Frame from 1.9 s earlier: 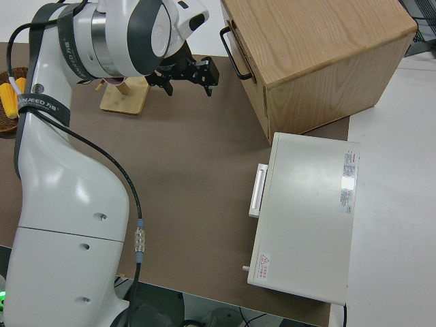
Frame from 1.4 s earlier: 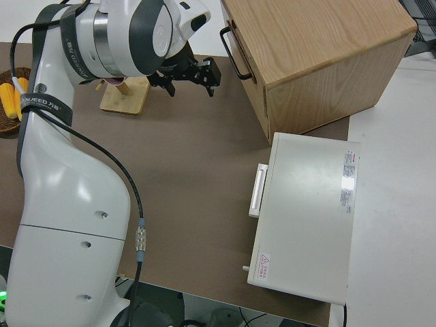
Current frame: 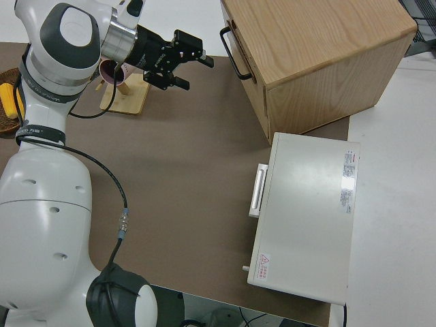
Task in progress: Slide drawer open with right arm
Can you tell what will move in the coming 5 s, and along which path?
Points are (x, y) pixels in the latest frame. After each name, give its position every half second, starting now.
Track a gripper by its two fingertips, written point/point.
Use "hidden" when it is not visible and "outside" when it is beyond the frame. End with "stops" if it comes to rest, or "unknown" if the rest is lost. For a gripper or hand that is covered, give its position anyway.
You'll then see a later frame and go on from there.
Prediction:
wooden drawer with black handle: (290, 42) (290, 42) (290, 42) (290, 42) (290, 42) (290, 42) (290, 42) (289, 43) (287, 43) (282, 45) (259, 53)
black two-finger gripper: (188, 87)/(213, 64) (195, 77)/(210, 50) (203, 67)/(207, 36) (215, 65)/(215, 36) (228, 64)/(224, 38) (233, 63)/(227, 39) (234, 61)/(228, 39) (233, 58)/(229, 41) (232, 55)/(230, 44) (227, 54)/(225, 48) (204, 62)/(201, 56)

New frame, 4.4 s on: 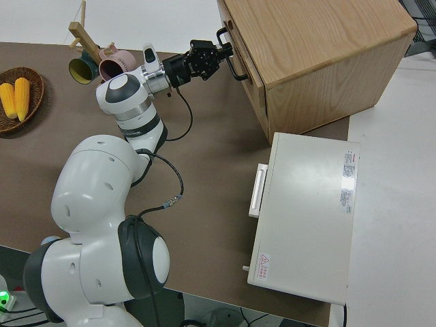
wooden drawer with black handle: (286, 44) (263, 52) (247, 58) (231, 63) (217, 68) (206, 72) (201, 74) stops
small green carton: hidden (256, 67) (241, 72) (225, 77) (211, 81) (199, 86) (194, 88) (191, 89) stops
black two-finger gripper: (232, 52)/(230, 46) (207, 61)/(205, 55) (190, 67)/(188, 60) (174, 72)/(172, 66) (160, 77)/(158, 71) (149, 82)/(147, 76) (143, 84)/(141, 78) (141, 85)/(138, 79) (137, 88)/(131, 76) (133, 90)/(123, 74) (127, 94)/(116, 74)

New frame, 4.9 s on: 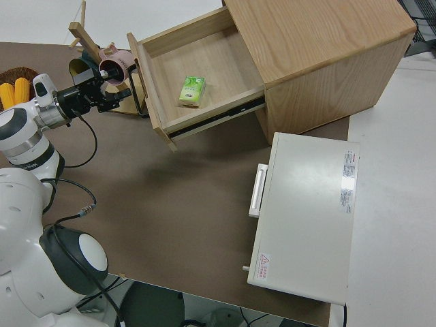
black two-finger gripper: (130, 92)/(118, 72) (118, 100)/(112, 82) (112, 100)/(117, 86) (108, 99)/(125, 88) (115, 95)/(141, 90) (128, 91)/(161, 91) (142, 91)/(180, 94) (157, 95)/(196, 98) (167, 98)/(207, 101) (170, 99)/(210, 102) (172, 99)/(212, 102)

